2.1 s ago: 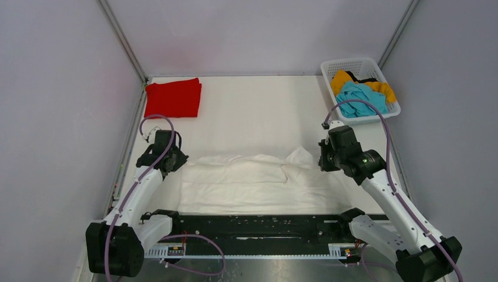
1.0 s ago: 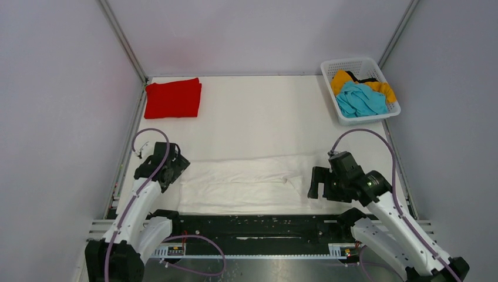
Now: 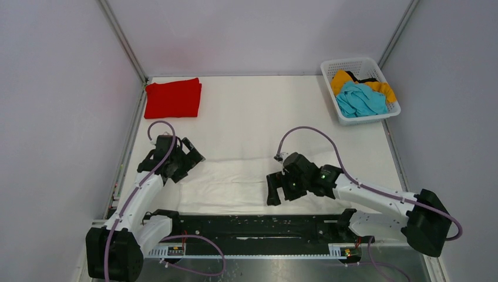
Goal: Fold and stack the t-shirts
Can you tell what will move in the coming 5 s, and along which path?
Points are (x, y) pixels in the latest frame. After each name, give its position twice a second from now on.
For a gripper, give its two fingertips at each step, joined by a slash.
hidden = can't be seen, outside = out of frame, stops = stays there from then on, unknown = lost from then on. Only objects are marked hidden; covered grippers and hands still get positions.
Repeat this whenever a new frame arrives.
white t-shirt: (263, 185) (263, 185) (255, 172) (257, 160) (265, 156) stops
robot's left gripper: (187, 173)/(203, 158) (204, 172)/(222, 162) (209, 179)/(228, 170) (230, 176)/(248, 165) (268, 181)/(287, 174) (264, 180)/(283, 174) (225, 188)/(246, 182) (218, 188)/(238, 181) (222, 191)/(242, 185) (233, 213)/(241, 213) (236, 218)/(239, 217)
robot's right gripper: (268, 202)/(286, 196) (288, 188)/(309, 192) (288, 155)/(305, 165) (274, 118)/(291, 127) (265, 108)/(281, 117) (266, 94)/(282, 101) (261, 125)/(282, 124) (263, 150)/(283, 149) (261, 138)/(281, 138) (275, 150)/(296, 152) (277, 210)/(295, 210)

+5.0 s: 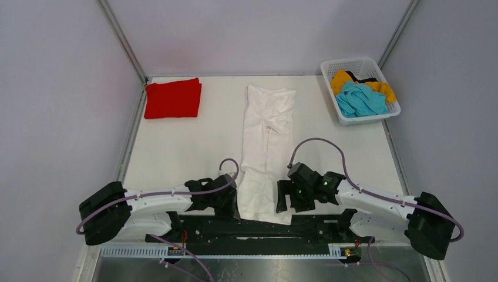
white t-shirt: (268, 155) (268, 155) (268, 160) (269, 157) (268, 143) (269, 138) stops
robot's left gripper: (236, 218)/(240, 217) (243, 217)/(243, 217) (244, 228)/(245, 228) (249, 211)/(249, 211) (252, 170)/(253, 170) (252, 146)/(252, 146) (251, 138)/(253, 138) (238, 127)/(257, 124) (226, 173)/(245, 169) (225, 173)/(244, 168) (234, 173)/(245, 170)
robot's right gripper: (277, 211)/(295, 210) (280, 221)/(289, 222) (287, 228)/(287, 228) (285, 221)/(285, 221) (284, 180)/(284, 180) (285, 156)/(285, 156) (282, 148)/(284, 149) (280, 131)/(295, 140) (270, 156)/(287, 160) (256, 127)/(273, 132) (275, 123)/(294, 129)

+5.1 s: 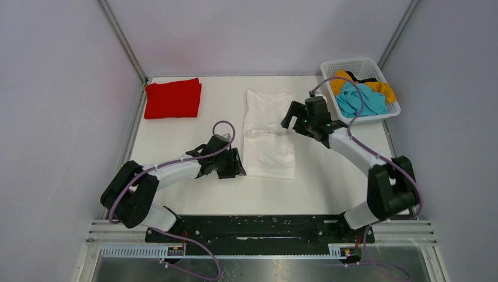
white t-shirt: (269, 135) (270, 134) (268, 141) (265, 150) (261, 161) (260, 159) (259, 155) (261, 154) (261, 153) (260, 148) (261, 148)
robot's left gripper: (236, 175)/(245, 173) (248, 171)/(249, 170) (248, 171)/(249, 171) (240, 188)/(241, 187) (234, 180)/(235, 180) (232, 148)/(232, 148) (240, 133)/(241, 133) (233, 125)/(251, 118) (252, 139)/(269, 135) (254, 128)/(271, 122) (249, 131)/(266, 124)
robot's right gripper: (283, 123)/(301, 129) (293, 165)/(310, 173) (288, 173)/(295, 176) (289, 189)/(289, 189) (290, 189)/(290, 189) (289, 158)/(289, 158) (290, 145)/(290, 145) (288, 128)/(301, 140) (278, 134)/(290, 144) (276, 130)/(288, 141) (280, 128)/(294, 137)

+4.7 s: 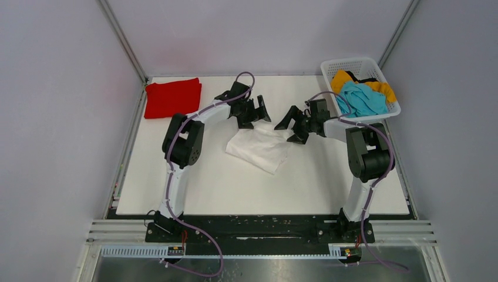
white t-shirt: (261, 146) (261, 149) (257, 153) (254, 156) (251, 160) (237, 142) (223, 124) (205, 108) (185, 95) (185, 80) (177, 83)
robot's left gripper: (253, 127)/(269, 120) (245, 134)/(262, 129) (243, 156)/(259, 150) (231, 175)/(249, 171) (212, 169)/(229, 163) (234, 155)/(235, 155) (213, 117)/(213, 117) (183, 88)/(184, 88) (175, 72)/(176, 73) (171, 61)/(172, 61) (171, 72)/(171, 72)
robot's right gripper: (276, 129)/(288, 139) (277, 131)/(291, 138) (263, 164)/(275, 172) (272, 174)/(286, 178) (288, 165)/(304, 166) (294, 168)/(312, 168) (300, 166)/(319, 167) (301, 166)/(321, 168) stops

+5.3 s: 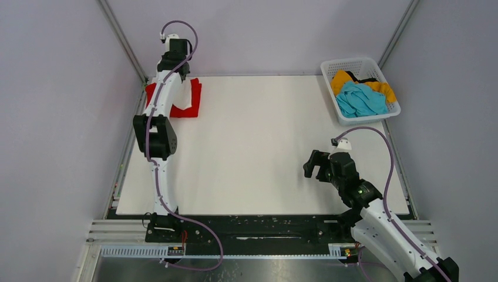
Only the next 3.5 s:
white t-shirt: (176, 88) (183, 79) (188, 77) (185, 81) (180, 85) (176, 88) stops
robot's left gripper: (175, 73)/(176, 73) (184, 62)/(184, 62) (185, 60)/(186, 60) (178, 69)/(179, 69) (162, 77)/(164, 77) (144, 80)/(164, 75) (173, 86)/(191, 78) (190, 112)/(211, 104)

